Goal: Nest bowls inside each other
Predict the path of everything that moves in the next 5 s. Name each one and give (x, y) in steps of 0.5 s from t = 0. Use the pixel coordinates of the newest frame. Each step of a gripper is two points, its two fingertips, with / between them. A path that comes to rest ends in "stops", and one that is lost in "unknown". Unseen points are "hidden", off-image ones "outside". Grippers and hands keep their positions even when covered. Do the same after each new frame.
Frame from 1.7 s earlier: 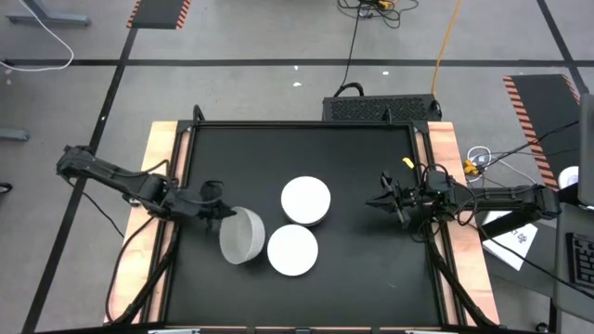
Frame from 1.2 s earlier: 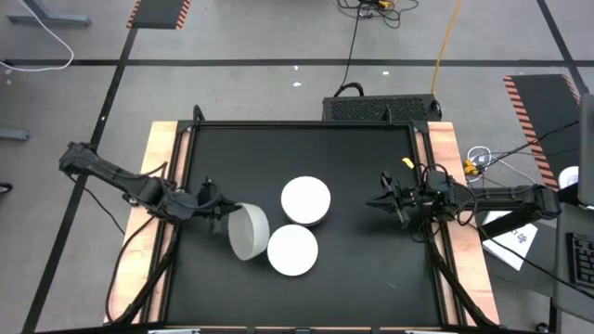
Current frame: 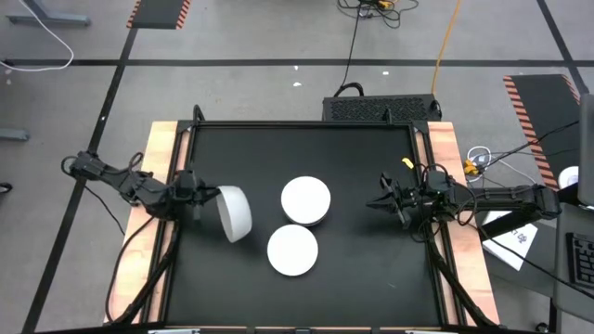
grey bowl: (234, 213) (232, 204) (252, 188) (277, 171) (295, 169) (301, 177) (295, 189) (287, 193) (285, 197) (284, 201) (284, 203)
white bowl: (305, 200) (305, 200) (305, 200) (305, 200) (305, 200) (305, 200) (301, 201) (290, 201) (286, 203) stops
left gripper: (222, 191)/(221, 187) (219, 184)/(218, 180) (242, 168)/(242, 164) (273, 149)/(272, 146) (294, 149)/(294, 146) (299, 161)/(300, 157) (292, 174)/(294, 169) (285, 179)/(286, 174) (282, 183)/(284, 176) stops

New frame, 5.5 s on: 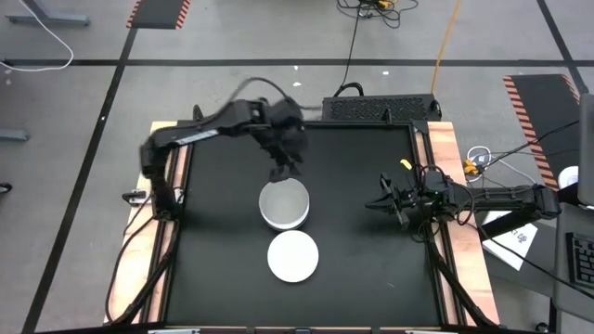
left gripper: (285, 179)/(298, 173) (272, 155)/(271, 141) (256, 162)/(254, 150) (239, 170)/(237, 159) (229, 180)/(228, 169) (229, 194)/(230, 182) (229, 208)/(233, 194) (230, 211)/(234, 197) (232, 212)/(235, 198) stops
right gripper: (364, 206)/(365, 204) (364, 207)/(365, 205) (364, 207)/(365, 205) (365, 206)/(365, 204) (365, 206)/(366, 204) (365, 204)/(366, 203) (366, 203)/(367, 202) (365, 206)/(366, 204) (353, 215)/(352, 208) (330, 225)/(326, 212) (318, 232)/(311, 220)

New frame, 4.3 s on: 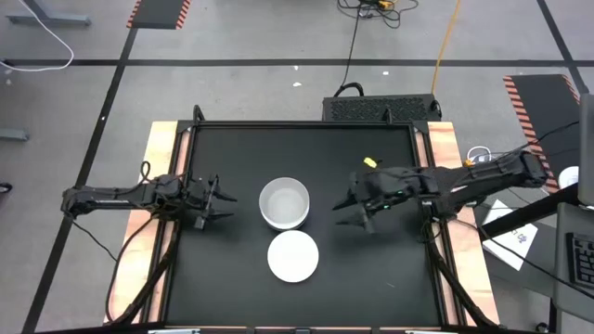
white bowl: (292, 256) (292, 256) (292, 256) (292, 256) (294, 256) (303, 255) (308, 265) (320, 262) (343, 245) (357, 232) (360, 226)
right gripper: (335, 223)/(332, 209) (323, 229)/(317, 217) (311, 236)/(302, 225) (307, 238)/(298, 228) (306, 239)/(299, 229) (308, 238)/(306, 232) (307, 245)/(307, 239) (317, 239)/(318, 235) (341, 222)/(342, 218) (357, 211)/(358, 207) (361, 206)/(362, 202)

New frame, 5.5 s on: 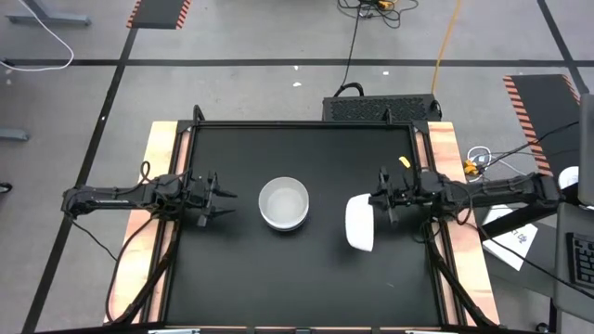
white bowl: (360, 222) (343, 211) (321, 191) (308, 180) (304, 176) (290, 176) (282, 181) (284, 190) (288, 198) (292, 198) (295, 198)
right gripper: (368, 201)/(368, 197) (346, 189)/(347, 185) (318, 171)/(320, 166) (304, 161)/(306, 158) (300, 158)/(302, 154) (286, 159)/(288, 155) (281, 164)/(282, 159) (287, 174)/(287, 168) (293, 184)/(293, 178) (297, 184)/(297, 179) (300, 185)/(300, 179)

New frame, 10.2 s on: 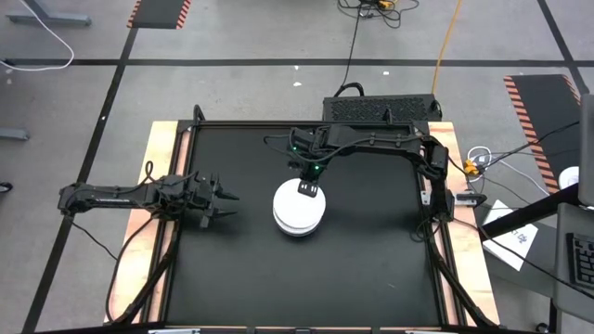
right gripper: (305, 189)/(305, 183) (306, 191)/(306, 185) (307, 193)/(307, 186) (306, 194)/(306, 186) (305, 194)/(302, 184) (308, 191)/(303, 179) (312, 186)/(309, 172) (335, 180)/(333, 171) (362, 181)/(362, 179) (371, 185)/(372, 183) (372, 188)/(372, 187)

